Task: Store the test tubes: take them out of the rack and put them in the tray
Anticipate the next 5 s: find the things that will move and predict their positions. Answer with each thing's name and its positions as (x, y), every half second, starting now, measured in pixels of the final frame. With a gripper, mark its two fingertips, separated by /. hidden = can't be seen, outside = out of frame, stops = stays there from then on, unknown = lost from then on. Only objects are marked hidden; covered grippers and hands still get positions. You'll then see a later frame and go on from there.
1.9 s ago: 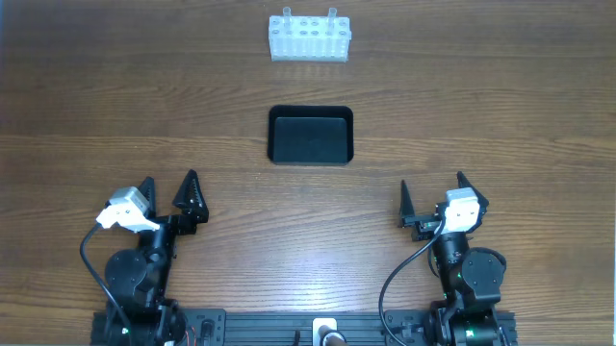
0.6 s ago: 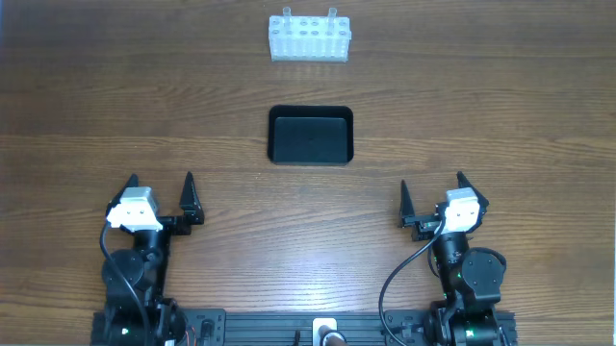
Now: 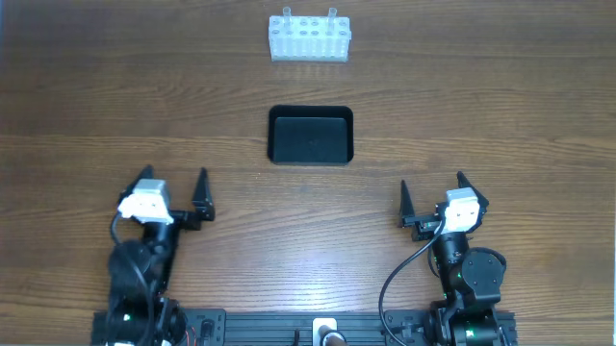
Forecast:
robot's left gripper: (155, 166)/(205, 168) (183, 127)/(233, 135) (224, 62)/(272, 73) (271, 28)/(314, 38) (273, 24)/(316, 32) (270, 22)/(313, 27) (275, 19)/(318, 24) (277, 19)/(315, 23) (279, 19)/(310, 22) (277, 18)/(303, 20) (278, 17)/(297, 18)

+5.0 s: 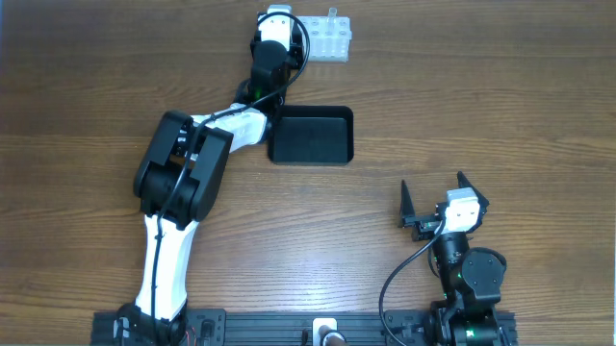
robot's left gripper: (278, 17)/(297, 18) (282, 17)/(296, 18) (284, 18)/(295, 18) (286, 18)/(295, 18) (287, 18)/(294, 18) (288, 18)/(293, 18) (288, 17)/(293, 17) (288, 16)/(293, 17) (285, 1)/(290, 1) outside outside

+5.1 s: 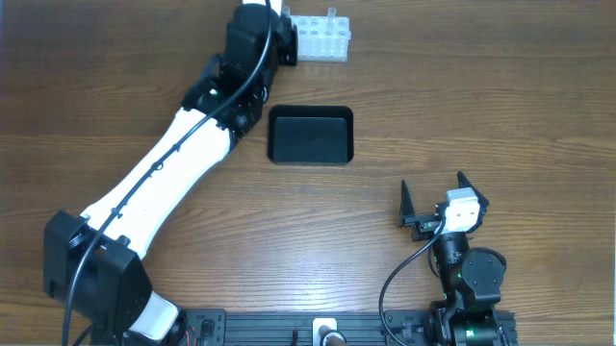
clear test tube: hidden (294, 108) (296, 124) (288, 139) (288, 144) (290, 145) (288, 145) (282, 143) stops
robot's left gripper: (274, 12)/(281, 13) (291, 76)/(297, 76) (294, 94)/(300, 94) (286, 112)/(291, 112) (287, 119)/(292, 119) (289, 121)/(294, 120) (283, 122)/(297, 121) (279, 100)/(312, 99) (253, 0)/outside outside (258, 6)/(303, 3)

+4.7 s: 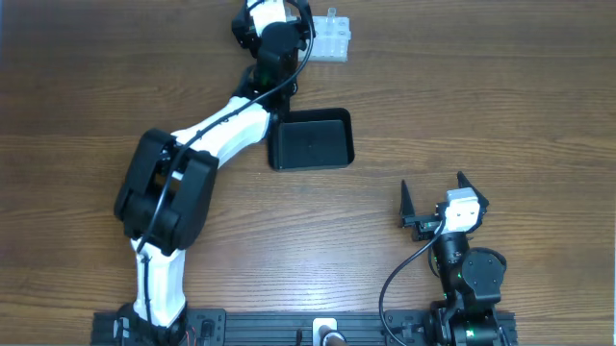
robot's left gripper: (251, 1)/outside outside outside outside (267, 1)/(299, 2) (272, 3)/(295, 3) (275, 3)/(293, 3) (278, 3)/(290, 3) (281, 2)/(290, 2) (286, 2)/(292, 2) (290, 2)/(294, 2)

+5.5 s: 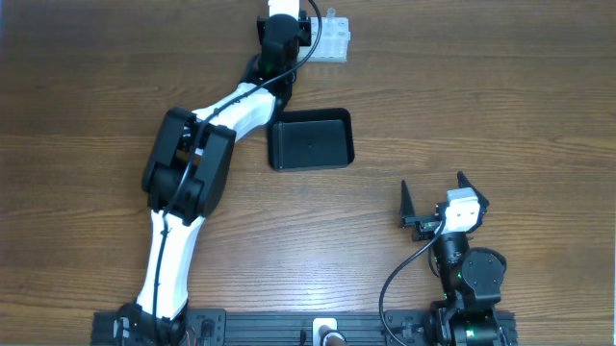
clear test tube: hidden hidden hidden (298, 99) (299, 123) (292, 136) (290, 139) stops
robot's left gripper: outside outside outside (293, 56)/(297, 56) (299, 96)/(303, 96) (291, 108)/(296, 108) (289, 113)/(293, 113) (290, 114)/(295, 114) (291, 117)/(295, 117) (287, 118)/(299, 117) (271, 89)/(316, 84)

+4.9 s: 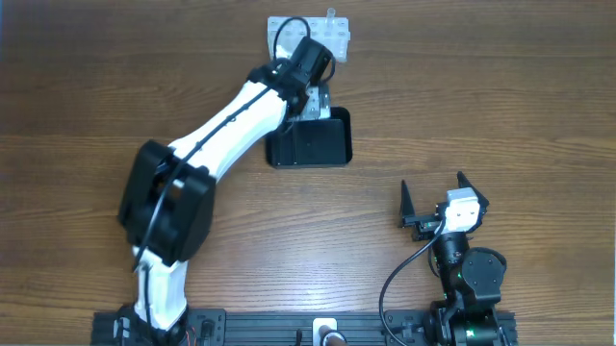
robot's left gripper: (275, 104)/(318, 100) (220, 11)/outside outside (105, 124)/(168, 131) (140, 160)/(194, 165) (154, 173)/(203, 176) stops
robot's right gripper: (405, 181)/(456, 172) (405, 181)/(456, 172) (405, 181)/(456, 172) (405, 181)/(456, 172) (405, 181)/(456, 172) (405, 181)/(456, 172) (405, 181)/(456, 172) (405, 181)/(456, 172) (405, 182)/(456, 172) (403, 179)/(454, 169) (410, 94)/(466, 84)

